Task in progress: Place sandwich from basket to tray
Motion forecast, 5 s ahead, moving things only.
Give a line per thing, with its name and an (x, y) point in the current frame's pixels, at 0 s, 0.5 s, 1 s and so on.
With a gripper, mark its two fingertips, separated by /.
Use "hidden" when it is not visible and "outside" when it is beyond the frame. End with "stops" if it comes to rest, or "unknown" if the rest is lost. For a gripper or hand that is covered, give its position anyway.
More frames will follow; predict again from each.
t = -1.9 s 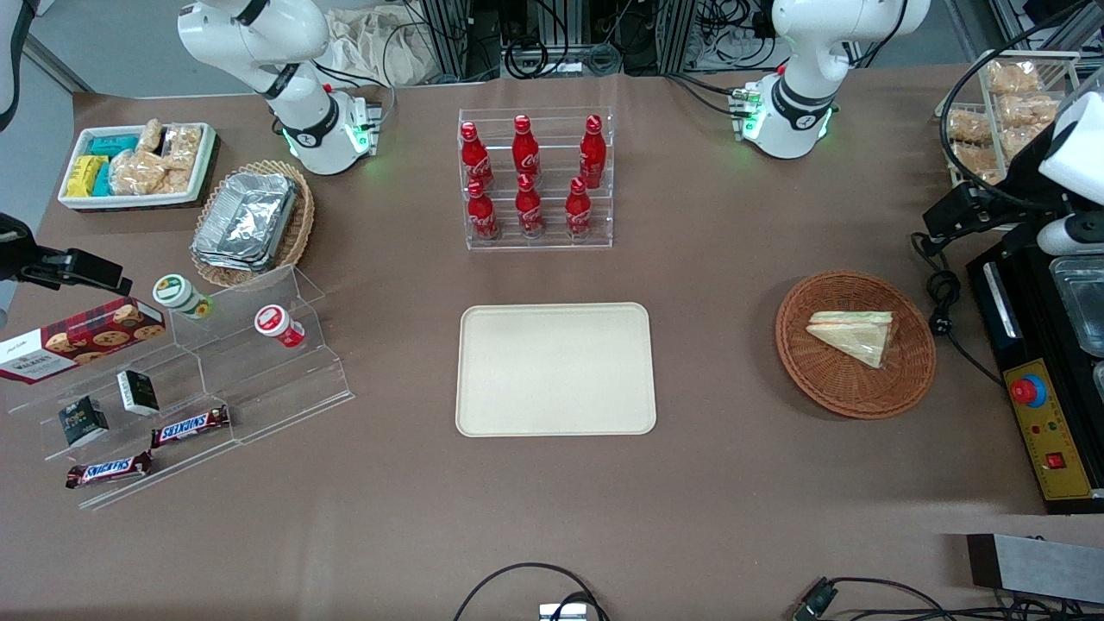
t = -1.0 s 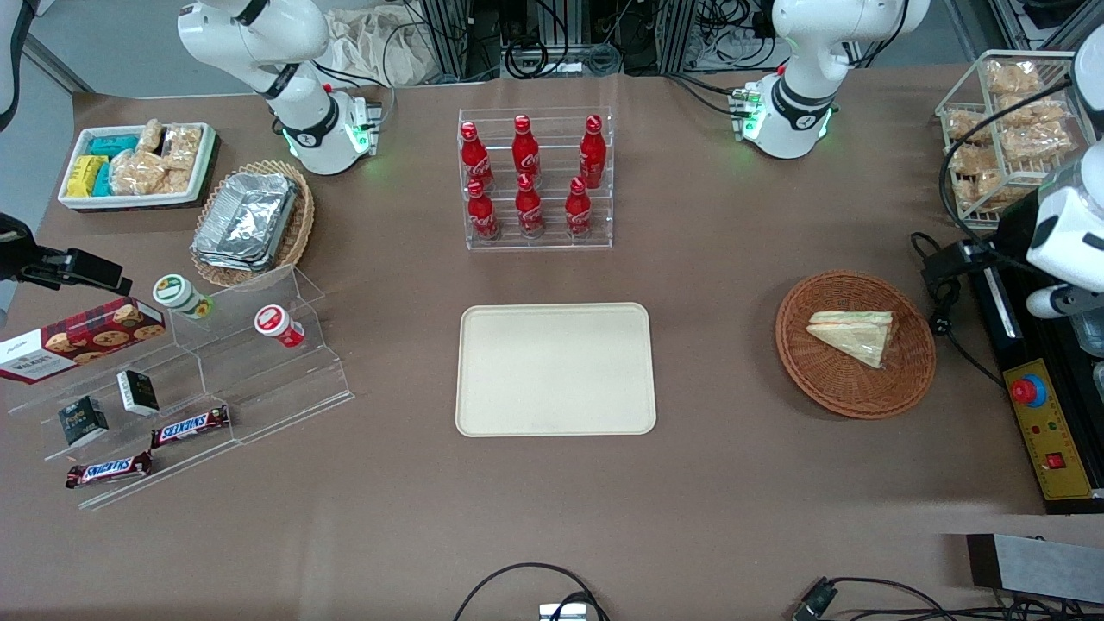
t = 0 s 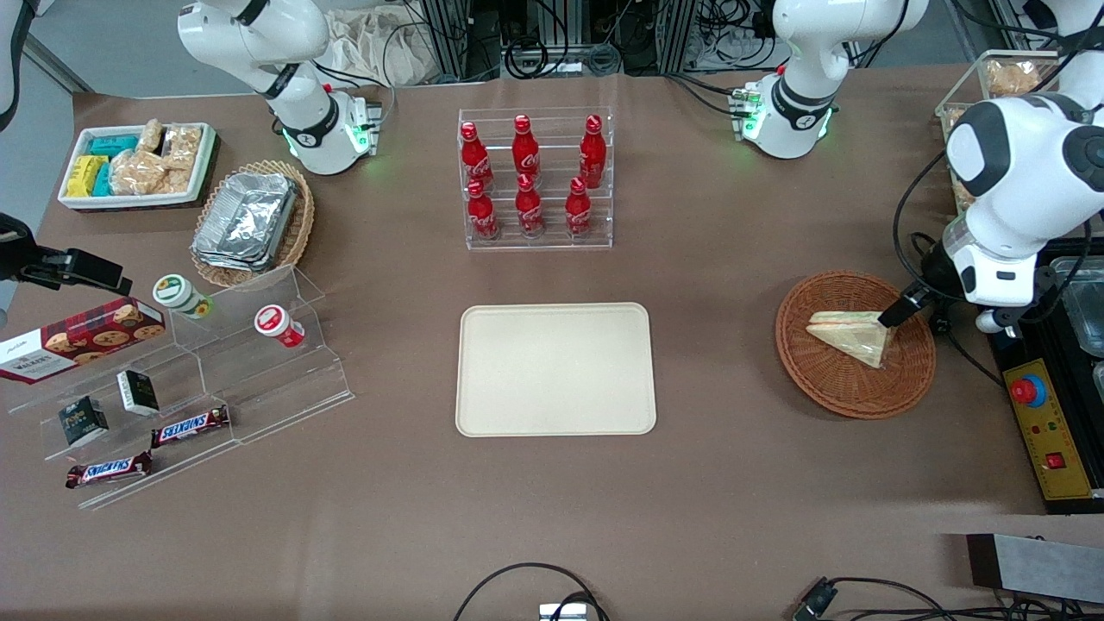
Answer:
wrapped triangular sandwich: (856, 335) (856, 335) (856, 335) (856, 335) (856, 333) (856, 330) (867, 314) (851, 306) (794, 316) (737, 327) (685, 335)
gripper: (884, 323)/(917, 292) (875, 325)/(902, 295) (875, 332)/(899, 302) (868, 340)/(891, 311) (866, 340)/(883, 319) (871, 336)/(877, 329) (886, 317)/(892, 312) (863, 308)/(871, 305) (812, 300)/(823, 299) (742, 309)/(753, 308) (678, 324)/(688, 324)

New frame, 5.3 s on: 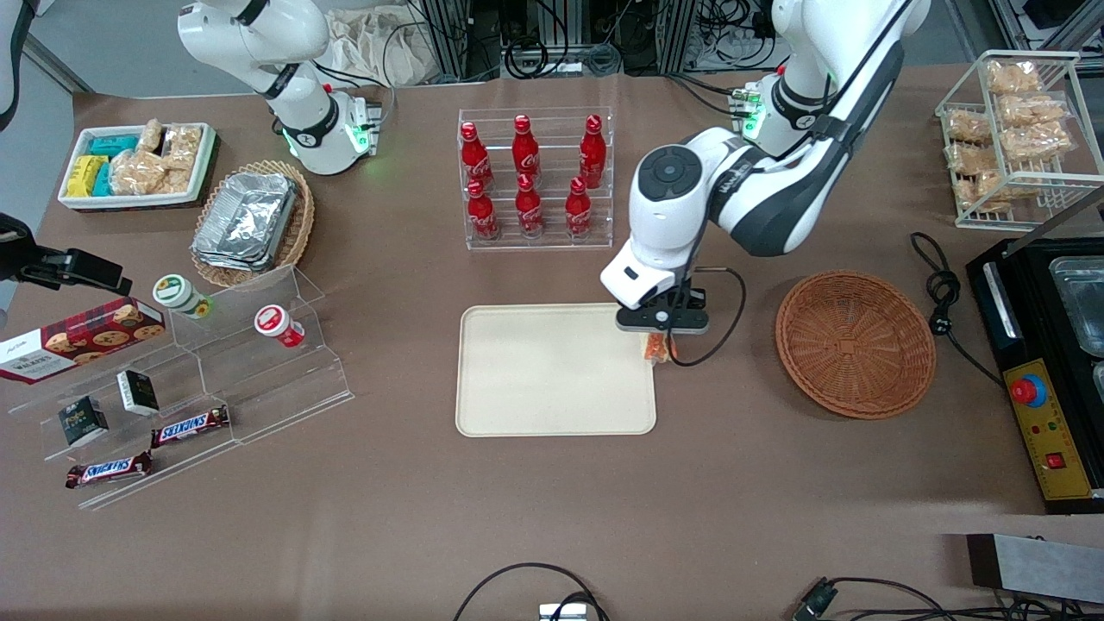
wrapped triangular sandwich: (657, 338) (628, 335) (615, 343) (610, 344) (607, 343) (607, 343) (607, 343) hidden hidden (607, 343) (607, 343)
gripper: (654, 324)/(664, 325) (623, 318)/(632, 320) (611, 340)/(619, 341) (605, 347)/(613, 348) (600, 346)/(612, 348) (584, 344)/(626, 349) (599, 361)/(648, 361) (622, 375)/(676, 368) (702, 390)/(763, 377) (761, 384)/(825, 373) (848, 344)/(918, 339)

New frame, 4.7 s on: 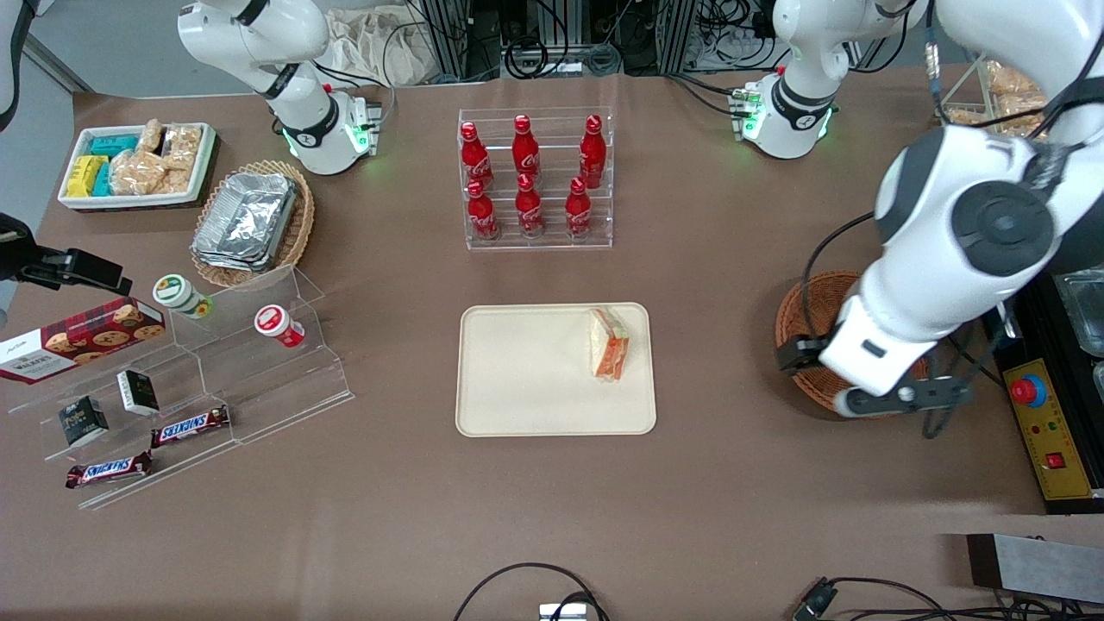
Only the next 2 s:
gripper: (792, 370)/(858, 362) (880, 319)/(954, 316) (922, 279)/(1000, 276) (921, 248)/(998, 246) (955, 216)/(1035, 221)

